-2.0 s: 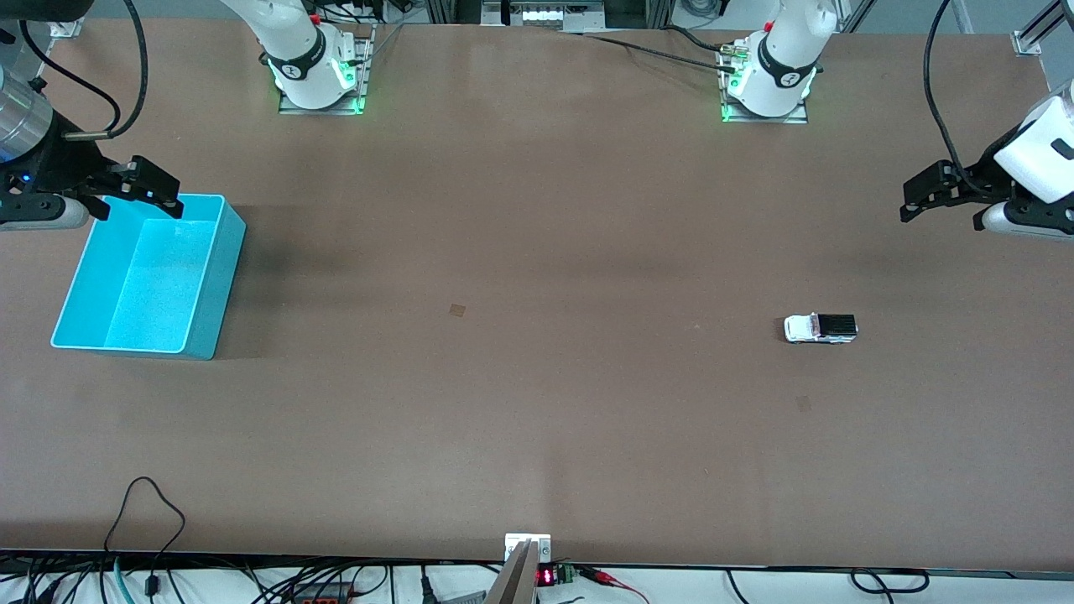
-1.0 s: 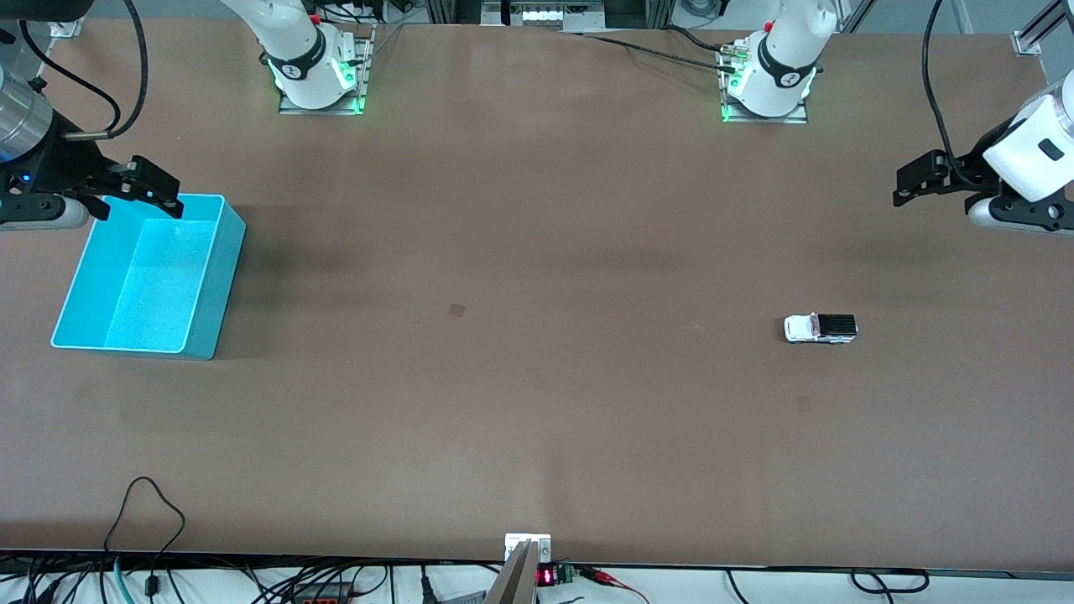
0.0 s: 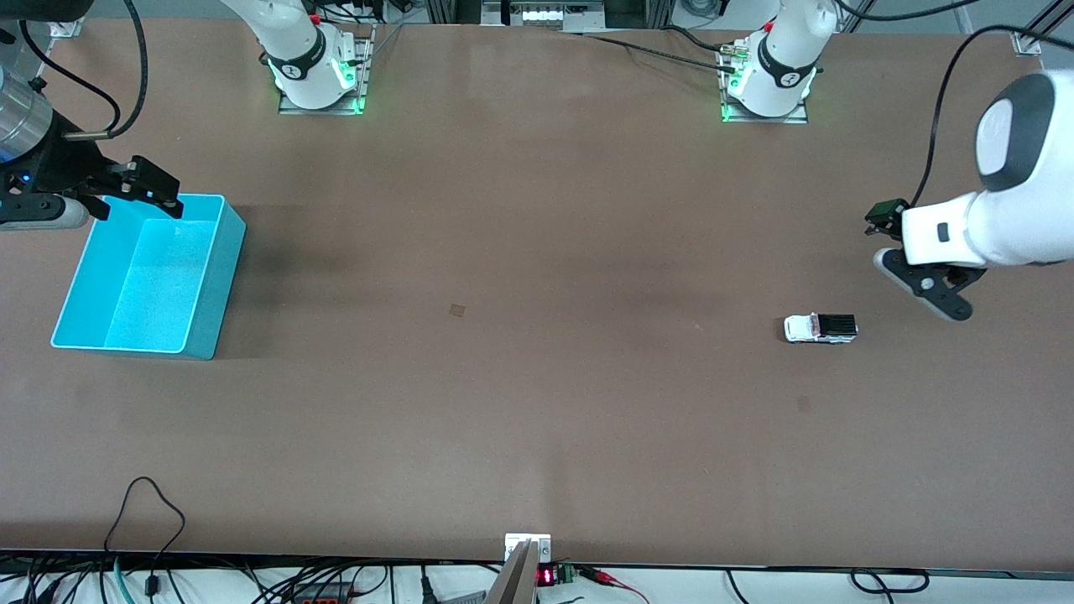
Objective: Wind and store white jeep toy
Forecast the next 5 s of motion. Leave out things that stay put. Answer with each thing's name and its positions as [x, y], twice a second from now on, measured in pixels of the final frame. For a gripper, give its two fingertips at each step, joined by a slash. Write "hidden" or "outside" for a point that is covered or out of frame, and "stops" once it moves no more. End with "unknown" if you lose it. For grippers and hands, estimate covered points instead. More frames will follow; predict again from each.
white jeep toy: [821, 329] [821, 329] [821, 329] [821, 329] [821, 329] [821, 329] [830, 329] [872, 327] [902, 323] stops
robot's left gripper: [872, 230]/[919, 265] [860, 272]/[879, 320] [844, 289]/[853, 334] [835, 304]/[844, 347] [829, 311]/[835, 347] [826, 318]/[829, 341] [835, 318]/[838, 340] [880, 316]/[883, 338] [910, 313]/[913, 335] [916, 312]/[919, 334] [910, 304]/[912, 333]

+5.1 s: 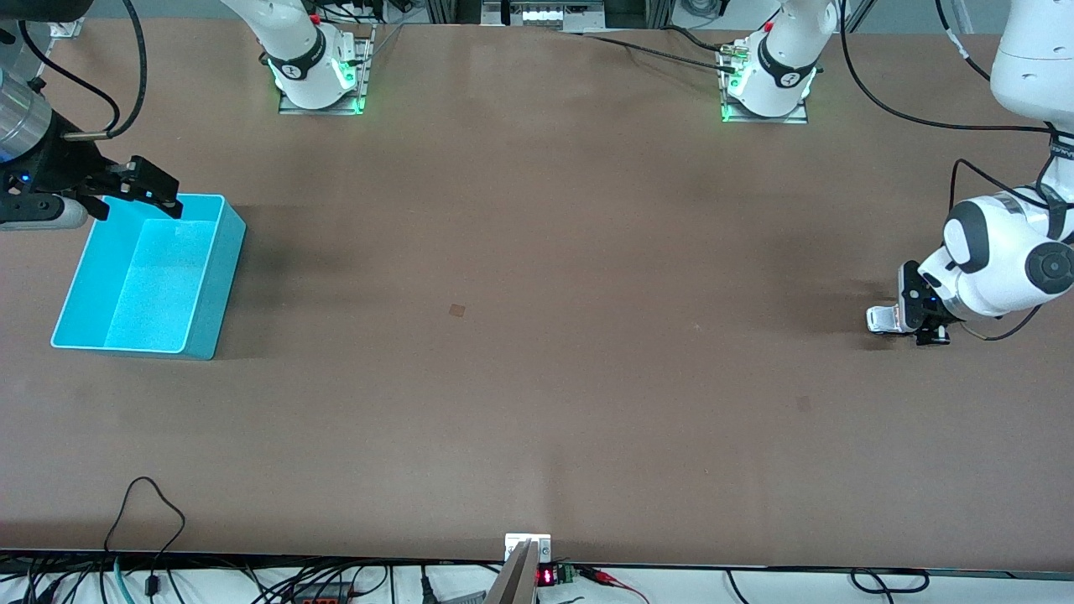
white jeep toy: [903, 320] [862, 317] [798, 313] [708, 308] [610, 303] [511, 296] [431, 291] [369, 286] [357, 285] stops
robot's left gripper: [909, 300]/[911, 332] [927, 289]/[930, 334] [923, 266]/[939, 314] [895, 250]/[930, 294] [852, 245]/[912, 264] [860, 263]/[919, 260] [870, 223]/[934, 230] [875, 222]/[940, 231] [881, 218]/[947, 227] stops
robot's right gripper: [109, 212]/[176, 210] [109, 212]/[176, 210] [109, 212]/[176, 210] [109, 212]/[176, 211] [108, 212]/[176, 211] [108, 212]/[176, 211] [110, 212]/[177, 211] [127, 215]/[191, 212] [182, 240]/[234, 210] [257, 280]/[284, 234] [326, 293]/[339, 249]

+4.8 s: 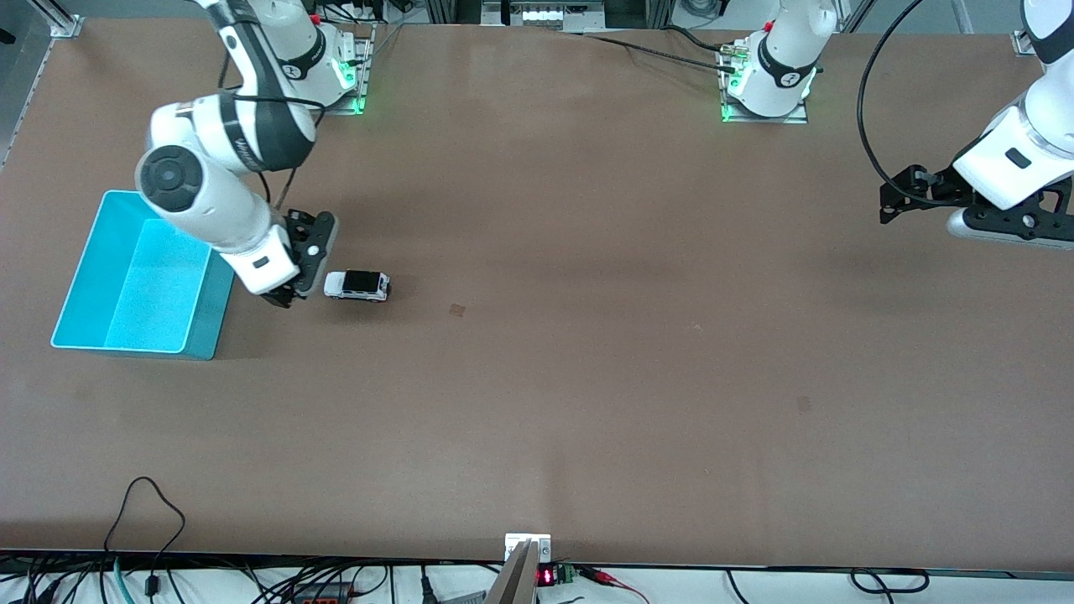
white jeep toy: [357, 285] [357, 285] [357, 285] [347, 286] [320, 287] [294, 289] [218, 278] [154, 261] [139, 253] [162, 252] [184, 261]
robot's left gripper: [884, 217]/[951, 226] [883, 217]/[949, 225] [861, 213]/[927, 225] [853, 209]/[919, 222] [850, 202]/[916, 215] [853, 199]/[920, 212] stops
robot's right gripper: [299, 293]/[316, 246] [338, 296]/[349, 253] [351, 307]/[361, 266] [358, 308]/[364, 274] [346, 304]/[352, 282] [284, 298]/[302, 279] [205, 288]/[231, 278] [121, 263]/[148, 262] [122, 258]/[147, 259] [144, 257]/[168, 258] [169, 265]/[192, 265]

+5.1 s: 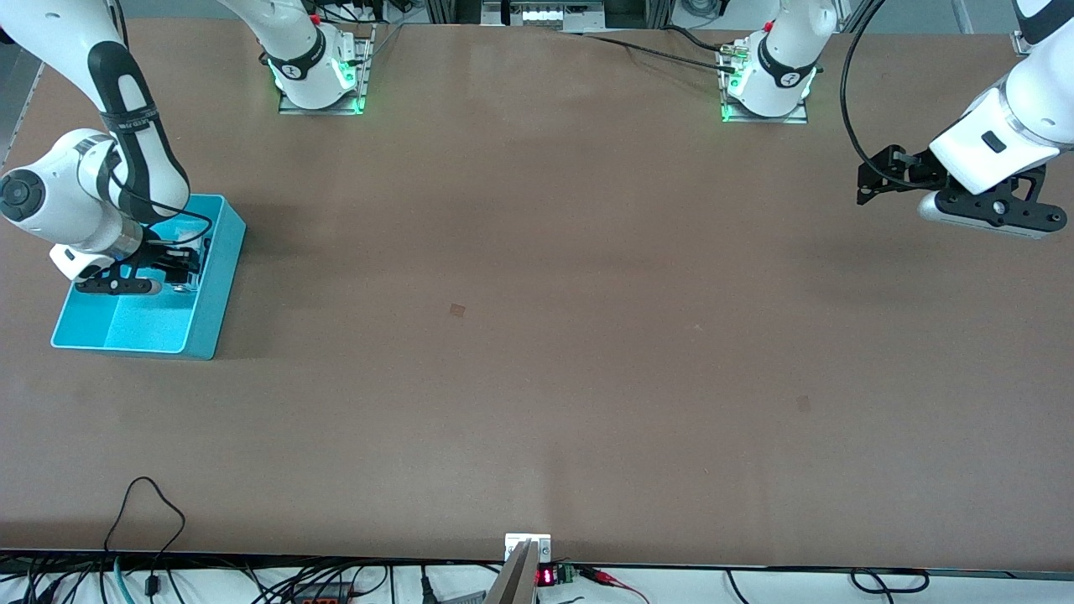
robot's right gripper: [171, 266]/[194, 267] [167, 269]/[197, 269] [136, 276]/[182, 274] [79, 276]/[132, 270] [73, 269]/[132, 262] [71, 239]/[132, 235] [48, 201]/[112, 199] [94, 197]/[162, 198] [89, 201]/[157, 201] [100, 210]/[168, 207] [100, 207]/[169, 204]

